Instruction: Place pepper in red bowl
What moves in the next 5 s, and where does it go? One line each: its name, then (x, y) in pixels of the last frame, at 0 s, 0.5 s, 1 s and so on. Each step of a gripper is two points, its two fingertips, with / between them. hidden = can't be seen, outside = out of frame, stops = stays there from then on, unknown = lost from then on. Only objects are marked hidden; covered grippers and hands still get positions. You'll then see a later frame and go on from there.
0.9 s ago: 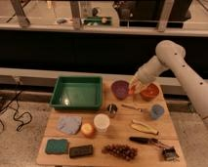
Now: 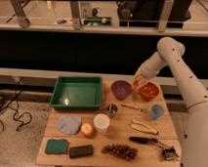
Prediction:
red chili pepper: (136, 83) (137, 83) (146, 83) (147, 82) (147, 82) (149, 83) stops
robot's right gripper: (135, 84)/(134, 83) (136, 84)/(135, 83) (145, 83)/(144, 82) (146, 85)/(145, 85) (145, 83)/(144, 82) (147, 84)/(146, 83) (148, 84)/(147, 83) (149, 83)/(148, 83) (149, 84)/(148, 83) (150, 85)/(145, 82) (150, 85)/(145, 82)

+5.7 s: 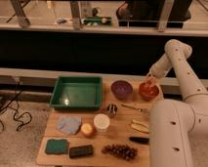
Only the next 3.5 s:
robot's right gripper: (150, 85)/(145, 82) (150, 85)/(145, 82) (150, 85)/(145, 82) (149, 85)/(146, 82) (154, 88)/(142, 79) (156, 89)/(140, 77) stops

